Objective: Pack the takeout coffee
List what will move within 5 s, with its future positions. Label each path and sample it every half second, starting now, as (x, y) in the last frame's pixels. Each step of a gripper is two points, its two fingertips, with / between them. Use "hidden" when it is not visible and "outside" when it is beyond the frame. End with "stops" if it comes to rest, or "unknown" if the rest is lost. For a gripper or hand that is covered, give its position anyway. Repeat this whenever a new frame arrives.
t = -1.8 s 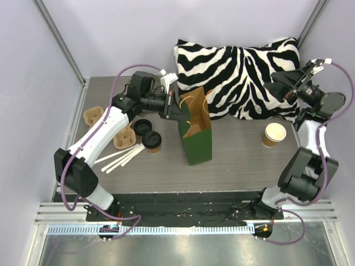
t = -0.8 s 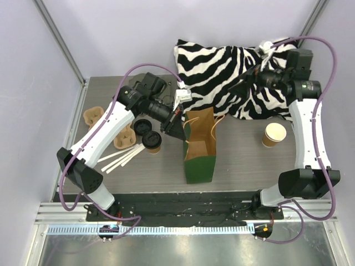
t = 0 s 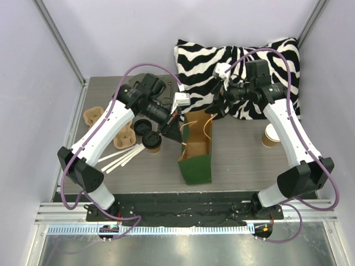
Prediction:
green paper bag: (196, 147) (197, 147) (193, 149) (192, 148) (192, 144) (191, 139) (191, 139) (190, 141) (189, 142) stops
robot's left gripper: (183, 141)/(183, 141) (183, 137)/(183, 137) (181, 132)/(181, 132) (180, 131)/(180, 131) (179, 128)/(179, 128) (171, 114)/(175, 118) (176, 108)/(182, 123) (190, 111)/(194, 129) (191, 104)/(195, 118) (185, 105)/(191, 116) (185, 112)/(188, 117)
robot's right gripper: (205, 111)/(211, 93) (205, 106)/(210, 87) (198, 119)/(199, 101) (196, 108)/(201, 90) (199, 116)/(203, 99) (203, 107)/(203, 107) (203, 108)/(203, 108) (203, 111)/(203, 111) (203, 113)/(203, 113) stops

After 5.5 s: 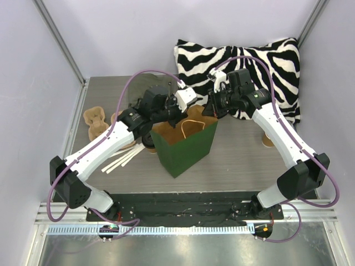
green paper bag: (184, 141) (185, 141) (189, 143) (190, 144) (190, 144) (191, 145) (191, 145) (190, 145) (191, 144) (192, 143) (193, 142)
brown pulp cup carrier: (123, 130) (123, 130) (123, 130) (123, 130) (123, 130) (123, 130) (123, 130) (124, 132) (125, 132) (126, 131) (127, 123)
robot's left gripper: (187, 115)/(187, 115) (183, 103)/(192, 116) (160, 93)/(171, 102) (118, 104)/(132, 106) (109, 107)/(123, 111) (112, 109)/(124, 115) (113, 112)/(120, 119) (117, 116)/(119, 118) (117, 115)/(119, 118) (118, 117)/(120, 119) (118, 113)/(119, 113)
robot's right gripper: (203, 114)/(203, 114) (204, 113)/(204, 113) (205, 113)/(205, 113) (207, 115)/(207, 115) (205, 115)/(205, 115) (204, 116)/(204, 116) (202, 117)/(203, 117) (202, 119)/(205, 116) (204, 121)/(212, 115) (205, 121)/(213, 115) (210, 117)/(218, 111)

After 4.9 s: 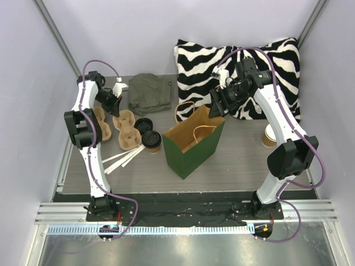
green paper bag: (193, 142) (194, 141) (196, 141) (198, 140) (198, 139) (201, 134) (201, 131) (197, 134) (196, 139) (194, 146) (191, 148)
brown pulp cup carrier: (127, 130) (130, 102) (144, 71) (174, 68) (203, 101) (205, 119) (207, 128) (204, 128) (207, 130) (210, 134) (208, 133)
robot's left gripper: (119, 116)/(119, 116) (113, 85)/(113, 85) (129, 54)/(129, 54) (166, 51)/(166, 51) (191, 80)/(191, 80) (196, 101)/(196, 101) (200, 108)/(200, 109) (196, 116)/(196, 116) (206, 119)/(205, 120) (207, 122)/(207, 123) (207, 125)/(207, 125)
robot's right gripper: (209, 117)/(218, 111) (210, 117)/(219, 112) (217, 112)/(220, 111) (219, 112)/(219, 112) (220, 111)/(220, 111) (218, 105)/(218, 105) (209, 108)/(209, 108) (203, 113)/(203, 113) (201, 114)/(201, 114) (200, 116)/(200, 116) (200, 118)/(200, 118)

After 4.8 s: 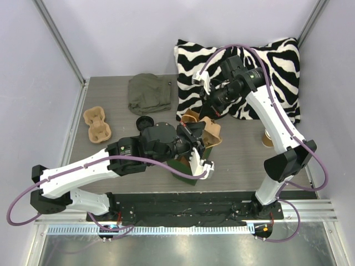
green paper bag: (192, 147) (190, 150) (189, 148) (188, 149) (188, 151) (186, 152) (188, 153) (186, 154) (181, 152) (181, 154) (180, 157)
brown pulp cup carrier: (207, 135) (208, 130) (203, 133) (196, 141) (190, 149) (186, 154) (186, 159) (185, 161) (181, 159) (181, 161) (182, 162)
robot's left gripper: (205, 125)/(205, 126) (212, 119)/(212, 119) (199, 122)/(198, 122) (195, 125)/(195, 126) (187, 128)/(187, 129) (189, 139)/(189, 140) (187, 142)/(187, 142) (185, 142)/(185, 142) (184, 139)/(184, 144) (188, 130)/(188, 143) (189, 129)/(190, 142)
robot's right gripper: (200, 118)/(200, 118) (200, 118)/(200, 118) (200, 119)/(200, 119) (199, 117)/(199, 117) (196, 122)/(196, 122) (195, 123)/(195, 123) (195, 124)/(195, 124) (195, 124)/(195, 124) (194, 124)/(194, 124) (194, 126)/(194, 126) (195, 128)/(195, 128)

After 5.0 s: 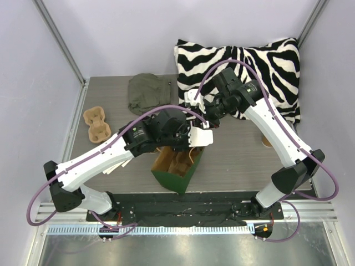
green paper bag: (180, 157) (181, 158) (192, 152) stops
brown pulp cup carrier: (182, 162) (182, 162) (193, 154) stops
robot's left gripper: (189, 130)/(190, 143) (191, 124)/(192, 138) (166, 89)/(180, 111) (145, 115)/(162, 124) (141, 131)/(158, 138) (144, 128)/(160, 136) (144, 131)/(160, 138) (144, 134)/(159, 140) stops
robot's right gripper: (195, 128)/(195, 128) (196, 127)/(196, 127) (209, 122)/(209, 121) (217, 127)/(222, 120) (218, 127)/(226, 118) stops

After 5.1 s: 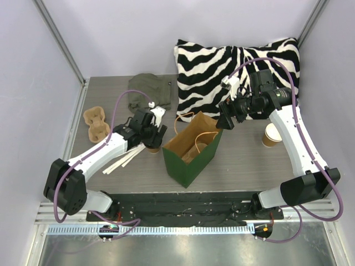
coffee cup with black lid: (152, 142) (153, 140) (153, 138) (165, 116) (185, 104) (191, 109) (188, 124) (186, 140) hidden hidden hidden
robot's left gripper: (146, 135)/(159, 142) (148, 133)/(161, 140) (147, 129)/(160, 137) (143, 93)/(158, 103) (160, 74)/(172, 89) (189, 100)/(197, 119) (185, 118)/(192, 135) (184, 128)/(190, 146) (181, 134)/(185, 153) (179, 138)/(183, 156) (178, 140)/(181, 159)
robot's right gripper: (217, 126)/(226, 116) (217, 126)/(227, 115) (216, 118)/(227, 105) (216, 118)/(226, 105) (216, 118)/(226, 106) (215, 118)/(226, 106) (213, 118)/(221, 108) (209, 120)/(210, 119) (209, 126)/(209, 126) (207, 139)/(215, 127) (199, 124)/(206, 109)

